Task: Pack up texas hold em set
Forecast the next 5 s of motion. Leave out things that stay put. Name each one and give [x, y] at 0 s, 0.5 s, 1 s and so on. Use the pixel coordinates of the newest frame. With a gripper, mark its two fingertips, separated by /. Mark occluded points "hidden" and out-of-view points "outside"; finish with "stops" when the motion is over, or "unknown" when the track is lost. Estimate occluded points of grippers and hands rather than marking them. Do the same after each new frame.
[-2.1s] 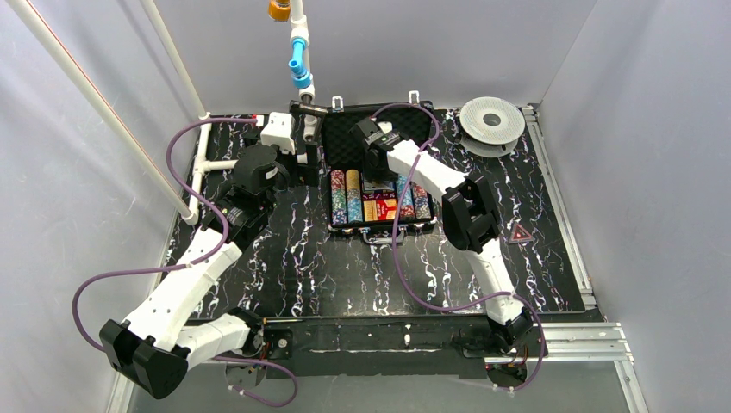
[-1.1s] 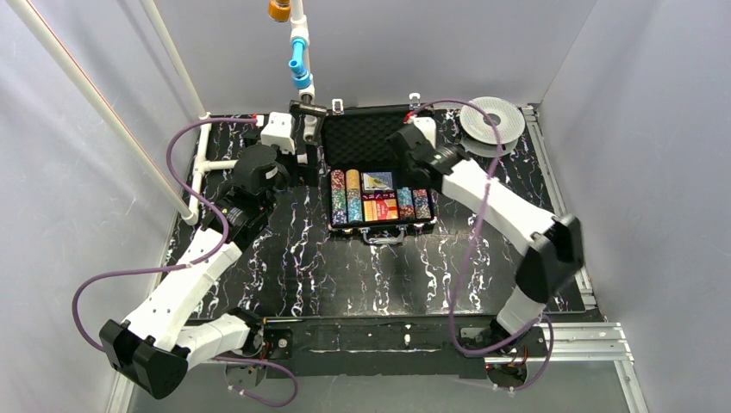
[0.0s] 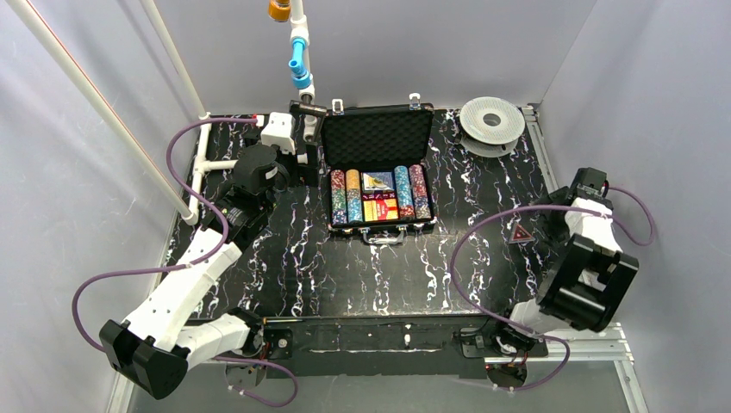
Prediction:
red and black triangular button: [521, 234] [520, 234] [517, 235] [496, 241] [489, 245] [488, 245] [488, 245] [488, 245] [488, 245] [487, 241] [463, 223]
right gripper: [539, 216]/[548, 237] [529, 218]/[540, 241] [516, 221]/[532, 245] [497, 228]/[511, 250] [480, 236]/[500, 252] [476, 237]/[499, 249] [475, 237]/[499, 246] [475, 237]/[499, 248] [476, 238]/[499, 247] [476, 234]/[497, 243] [451, 217]/[472, 224]

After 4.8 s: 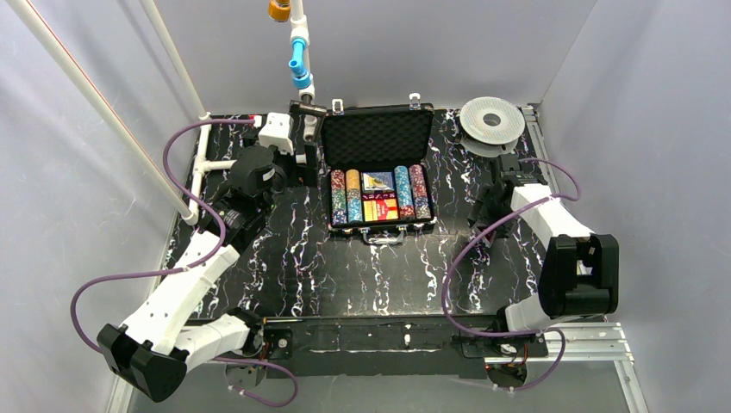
red and black triangular button: [485, 235] [427, 205] [392, 205] [387, 206] stops
right gripper: [474, 227]/[495, 236] [415, 201]/[436, 205] [380, 200]/[401, 200] [376, 203]/[396, 201] [374, 203]/[396, 201] [370, 204]/[398, 201] [368, 204]/[399, 201] [370, 194]/[401, 191] [423, 169]/[444, 177] [440, 111]/[457, 132] [435, 93]/[443, 114]

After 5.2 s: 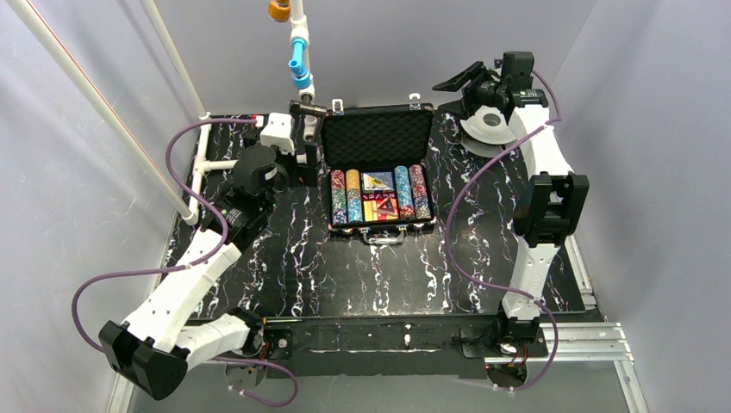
left gripper: [312, 146]/[312, 183] [311, 146]/[311, 183] [313, 146]/[313, 183] [314, 146]/[314, 183] [314, 146]/[314, 183] [314, 146]/[314, 183] [314, 146]/[314, 183] [315, 146]/[315, 183] [315, 146]/[315, 183] [328, 146]/[327, 185] [316, 174]/[321, 211]
right gripper: [433, 88]/[439, 108] [430, 98]/[437, 114] [444, 143]/[457, 159] [449, 190]/[460, 200] [444, 202]/[453, 206] [439, 202]/[447, 206] stops

